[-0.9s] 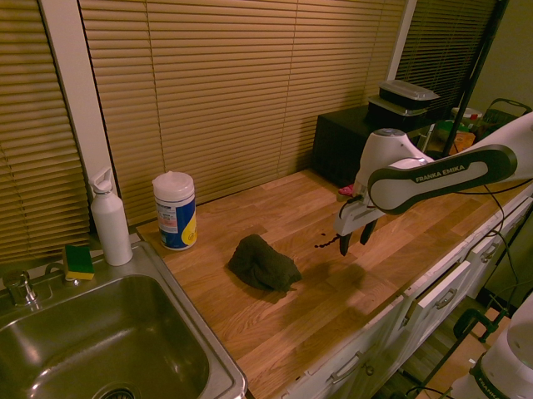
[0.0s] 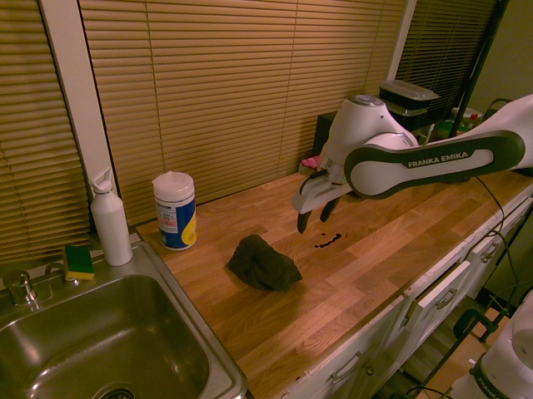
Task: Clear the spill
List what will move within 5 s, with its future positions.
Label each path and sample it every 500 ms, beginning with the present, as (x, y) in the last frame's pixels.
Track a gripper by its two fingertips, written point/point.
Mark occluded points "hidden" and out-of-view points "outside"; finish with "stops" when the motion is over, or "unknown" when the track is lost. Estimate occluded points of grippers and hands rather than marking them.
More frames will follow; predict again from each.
dark green cloth: (264, 264) (264, 264) (264, 264) (264, 264) (264, 265) (267, 264) (276, 259) (284, 254) (305, 247) (328, 238) (349, 227)
gripper: (327, 219)/(306, 229) (283, 227)/(260, 239) (276, 239)/(252, 251) (280, 243)/(255, 255) (275, 249)/(254, 260) (269, 251)/(260, 255) (271, 248)/(268, 249) (289, 243)/(287, 244) (318, 241)/(315, 241) (337, 232)/(335, 233) (362, 223)/(360, 223)

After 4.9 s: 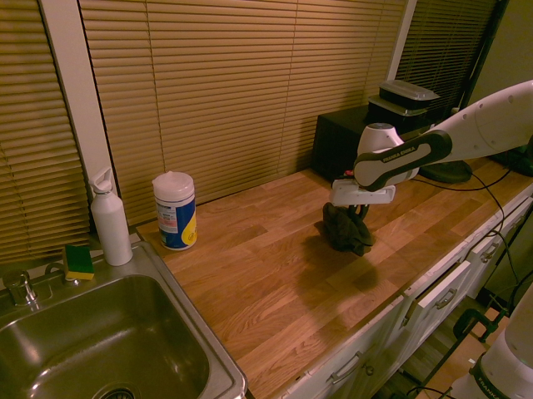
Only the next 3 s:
dark green cloth: (347, 229) (354, 224) (331, 232) (305, 244) (276, 259) (255, 270) (251, 272)
gripper: (356, 225)/(353, 225) (369, 217)/(366, 217) (340, 217)/(337, 218) (316, 230)/(313, 230) (281, 241)/(278, 242) (251, 257)/(248, 258) (247, 258)/(244, 259)

